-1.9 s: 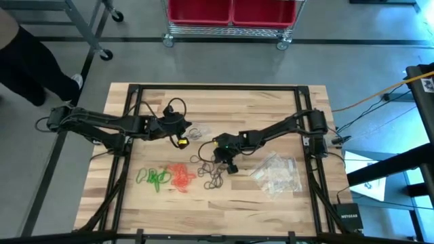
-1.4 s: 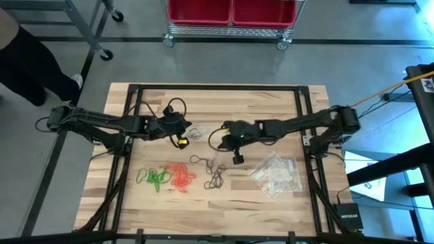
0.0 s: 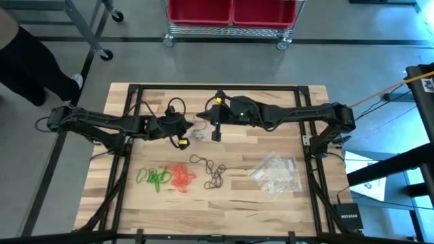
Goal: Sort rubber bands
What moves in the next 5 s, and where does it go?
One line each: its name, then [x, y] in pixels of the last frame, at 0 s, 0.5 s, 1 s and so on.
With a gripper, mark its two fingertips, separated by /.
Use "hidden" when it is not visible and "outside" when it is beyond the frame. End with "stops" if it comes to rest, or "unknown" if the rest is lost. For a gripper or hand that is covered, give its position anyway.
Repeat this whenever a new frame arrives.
black rubber band: [200, 125] [197, 131] [197, 131] [197, 133] [196, 134] stops
robot's right gripper: [197, 116]/[197, 116] [196, 122]/[196, 122] [201, 126]/[201, 125] [204, 119]/[208, 111] [201, 140]/[200, 131] [193, 140]/[192, 132] [190, 136]/[190, 134] [192, 129]/[192, 129] [195, 131]/[195, 131] [196, 139]/[196, 132] [191, 136]/[191, 130]

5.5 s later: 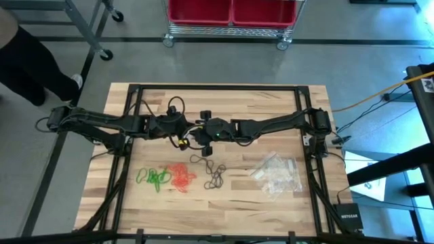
black rubber band: [201, 161] [201, 161] [201, 161] [201, 161] [201, 161] [201, 161] [202, 161] [203, 161] [204, 154] [202, 141] [198, 135]
robot's right gripper: [190, 132]/[190, 132] [193, 126]/[193, 126] [199, 133]/[199, 133] [201, 126]/[201, 126] [202, 128]/[204, 122] [211, 159]/[210, 151] [204, 161]/[205, 154] [205, 158]/[205, 157] [206, 148]/[206, 148] [202, 127]/[202, 127] [193, 119]/[193, 119]

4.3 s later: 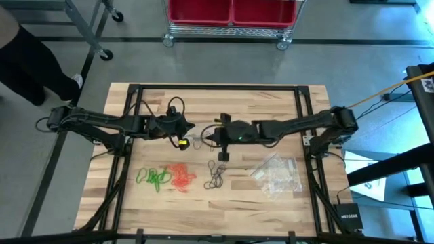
black rubber band: [203, 143] [200, 137] [197, 131] [199, 135] [197, 129] [197, 130] stops
robot's right gripper: [206, 137]/[206, 137] [194, 118]/[194, 118] [197, 123]/[197, 123] [203, 125]/[203, 125] [206, 123]/[206, 123] [202, 124]/[203, 121] [199, 125]/[201, 118] [213, 152]/[212, 145] [213, 166]/[211, 160] [210, 170]/[208, 165] [210, 165]/[210, 165]

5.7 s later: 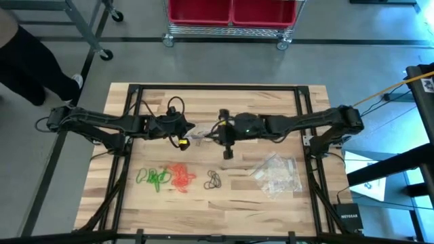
black rubber band: [202, 140] [201, 127] [200, 127] [199, 130] stops
robot's right gripper: [205, 136]/[205, 136] [200, 113]/[200, 113] [197, 117]/[197, 117] [197, 122]/[198, 120] [204, 135]/[204, 126] [214, 168]/[211, 162] [211, 171]/[210, 166] [210, 170]/[209, 165] [211, 170]/[210, 165] [211, 174]/[210, 169] [211, 167]/[211, 167]

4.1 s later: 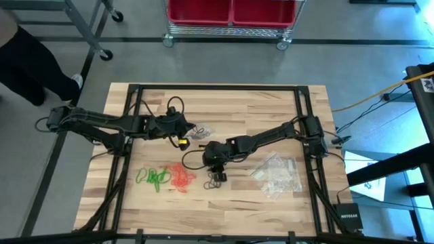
black rubber band: [211, 180] [210, 178] [208, 176] [204, 151] [200, 127] [200, 118] [198, 122] [199, 127] stops
robot's right gripper: [208, 172]/[208, 167] [211, 173]/[210, 169] [209, 164]/[209, 163] [205, 140]/[205, 140] [197, 115]/[197, 115] [197, 105]/[197, 105] [195, 111]/[195, 111] [196, 120]/[196, 120] [201, 124]/[202, 120] [205, 127]/[206, 120] [216, 158]/[214, 152]

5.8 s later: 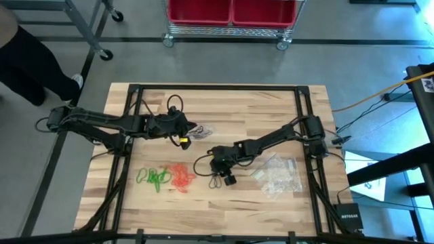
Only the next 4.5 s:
black rubber band: [199, 130] [199, 130] [198, 131] [198, 131] [197, 132] [197, 133] [198, 134] [199, 137] [200, 139] [202, 140]
black rubber band: [197, 129] [197, 129] [197, 130] [197, 131] [196, 131] [196, 132] [197, 134] [198, 137] [199, 139] [201, 140]
black rubber band: [215, 180] [216, 171] [213, 158] [208, 146] [203, 135] [201, 133] [199, 134] [200, 137] [200, 139] [203, 140]
robot's right gripper: [214, 176]/[213, 172] [214, 170]/[214, 170] [204, 141]/[204, 141] [193, 125]/[193, 125] [200, 131]/[200, 131] [206, 127]/[206, 127] [204, 131]/[205, 123] [214, 138]/[214, 129] [209, 140]/[208, 132] [207, 135]/[207, 135]

